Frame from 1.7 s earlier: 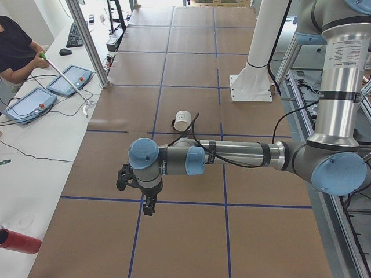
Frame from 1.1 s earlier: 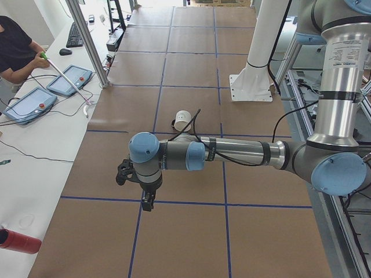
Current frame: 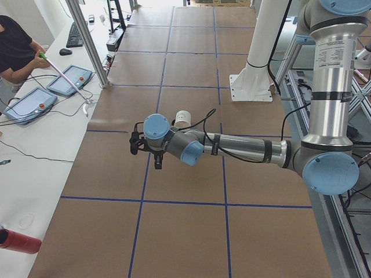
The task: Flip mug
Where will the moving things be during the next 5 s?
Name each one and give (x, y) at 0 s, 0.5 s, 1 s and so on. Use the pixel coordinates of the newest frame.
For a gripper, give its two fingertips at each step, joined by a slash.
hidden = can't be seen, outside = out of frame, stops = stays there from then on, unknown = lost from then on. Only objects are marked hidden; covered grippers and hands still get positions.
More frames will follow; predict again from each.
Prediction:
white mug with black handle: (182, 120) (182, 120) (182, 120) (182, 120) (182, 120) (182, 120) (182, 120) (182, 120) (182, 120) (181, 116) (180, 111)
black robot gripper: (158, 169)/(159, 166) (167, 149)/(167, 150) (176, 128)/(176, 133) (181, 118)/(181, 125) (181, 116)/(181, 123) (182, 114)/(182, 121) (182, 114)/(182, 120) (182, 114)/(182, 118) (183, 113)/(183, 116) (181, 109)/(181, 112) (180, 104)/(180, 107)

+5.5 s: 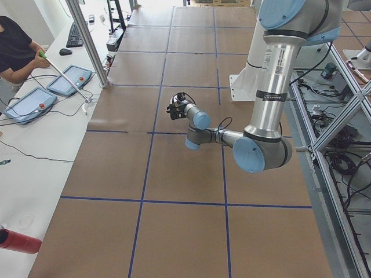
white mug with black handle: (177, 104) (175, 94) (173, 83) (174, 81) stops
black robot gripper: (177, 98)/(177, 101) (174, 89)/(175, 89) (172, 79)/(173, 78) (173, 78)/(173, 75) (174, 78)/(175, 76) (175, 78)/(176, 75) (175, 76)/(177, 72) (169, 75)/(171, 71) (160, 83)/(163, 79) (151, 109)/(153, 105) (148, 144)/(150, 140)

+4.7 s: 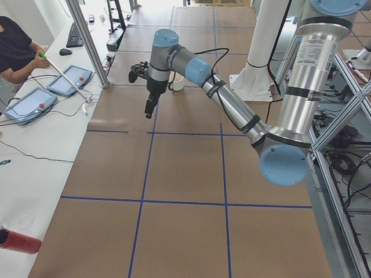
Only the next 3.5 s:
black robot gripper: (148, 118)/(150, 114) (148, 159)/(150, 155) (154, 187)/(156, 183) (164, 208)/(166, 204) (158, 211)/(160, 207) (157, 209)/(159, 205) (157, 207)/(159, 203) (158, 204)/(159, 201)

